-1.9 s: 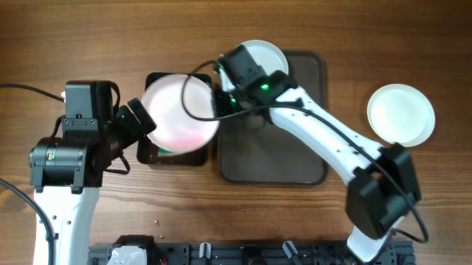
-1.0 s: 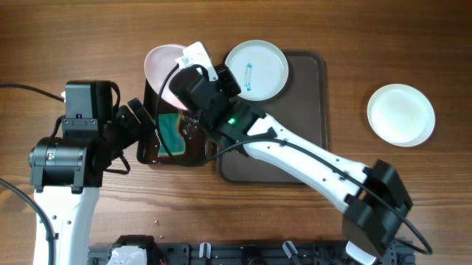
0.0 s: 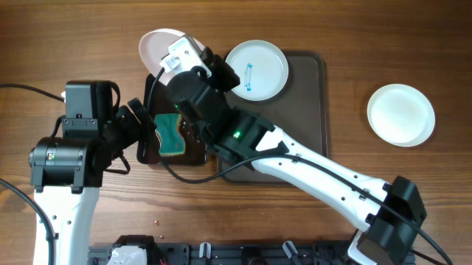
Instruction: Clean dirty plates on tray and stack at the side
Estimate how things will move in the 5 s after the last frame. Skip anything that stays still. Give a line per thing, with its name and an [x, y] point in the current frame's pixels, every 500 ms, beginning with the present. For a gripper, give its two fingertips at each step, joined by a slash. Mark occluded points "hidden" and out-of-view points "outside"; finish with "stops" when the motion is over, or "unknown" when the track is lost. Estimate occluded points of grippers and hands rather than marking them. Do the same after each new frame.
pale pink plate: [174, 61] [168, 64] [168, 64] [213, 59] [287, 52] [385, 88] [401, 115] stops
pale blue plate: [256, 70] [256, 70] [256, 70] [256, 70] [256, 70] [256, 70] [256, 70] [256, 70] [256, 70] [256, 85] [263, 105]
robot's right gripper: [206, 49]/[207, 49] [199, 53]/[199, 53] [199, 53]/[199, 53] [229, 64]/[229, 64] [318, 61]/[318, 61] [420, 125]/[420, 125] [410, 116]/[417, 129] [306, 74]/[322, 75] [279, 73]/[289, 73] [289, 87]/[289, 88] [308, 121]/[308, 121]

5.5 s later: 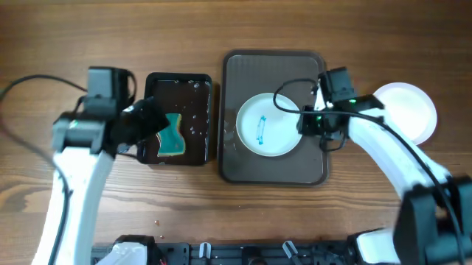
green and yellow sponge: [170, 135] [170, 136] [171, 136] [174, 125] [208, 103] [233, 108] [245, 120] [252, 125] [254, 120] [256, 114] [255, 112]
robot's left gripper: [135, 133]/[163, 116] [163, 142]/[176, 135] [171, 137]/[171, 137] [171, 128]/[171, 128] [209, 97]/[209, 97] [270, 114]/[270, 114] [257, 128]/[257, 128] [266, 124]/[266, 124] [262, 141]/[262, 141] [233, 125]/[233, 125] [274, 115]/[274, 115]
robot's right gripper: [298, 125]/[311, 128] [306, 115]/[320, 116] [306, 116]/[320, 117] [308, 129]/[321, 132] [299, 125]/[309, 127] [298, 130]/[299, 131] [295, 132]/[295, 132] [294, 133]/[294, 133] [294, 133]/[294, 133] [289, 134]/[290, 134] [298, 130]/[298, 130]

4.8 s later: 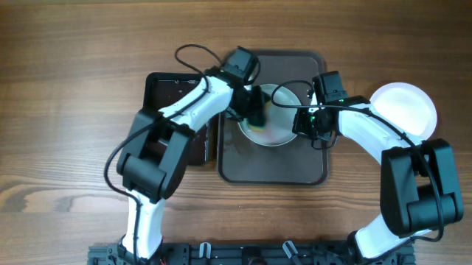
pale blue plate: [271, 115] [268, 118] [265, 121] [263, 123] [265, 125] [266, 128] [266, 128] [225, 125] [193, 105] [186, 82] [188, 69]
green and yellow sponge: [257, 111] [251, 114] [245, 116] [235, 119] [210, 123] [186, 127] [171, 128] stops
robot's left gripper: [259, 112]/[259, 112] [292, 126]/[292, 126] [262, 131]/[262, 131] [233, 116]/[233, 116] [173, 118]/[173, 118] [164, 136]/[191, 123] [114, 148]/[141, 119] [72, 169]/[90, 132] stops
robot's right gripper: [297, 131]/[297, 131] [298, 130]/[298, 131] [294, 132]/[294, 132] [294, 132]/[294, 132] [294, 131]/[294, 132] [294, 131]/[294, 131] [300, 136]/[300, 136] [266, 119]/[266, 119] [222, 110]/[222, 110] [225, 74]/[225, 74] [212, 57]/[213, 57]

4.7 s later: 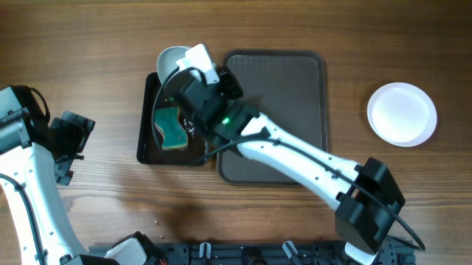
pale blue plate: [186, 75] [190, 66] [186, 74] [186, 75] [186, 75] [189, 84] [238, 42] [386, 65] [426, 114] [405, 114] [402, 114]
robot's right gripper: [218, 67]/[218, 67] [209, 59]/[210, 59] [202, 69]/[203, 68] [202, 69]/[202, 69] [202, 69]/[202, 69] [212, 81]/[213, 81] [282, 43]/[283, 43] [448, 100]/[448, 100] [437, 137]/[437, 137] [407, 111]/[418, 124] [367, 125]/[396, 131]

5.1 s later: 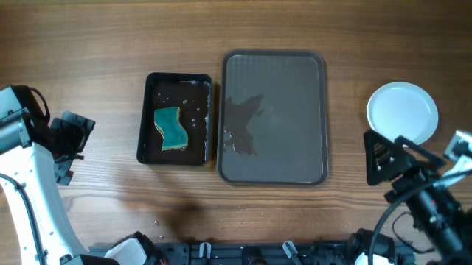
robot's left gripper: [72, 169]/[90, 132] [72, 169]/[90, 132] [72, 169]/[90, 132] [72, 169]/[90, 132] [73, 169]/[91, 131] [63, 149]/[85, 111] [80, 96]/[124, 85] [114, 133]/[149, 130] [128, 144]/[159, 137] stops
robot's right gripper: [368, 132]/[396, 139] [341, 135]/[386, 116] [327, 142]/[367, 130] [323, 143]/[361, 132] stops

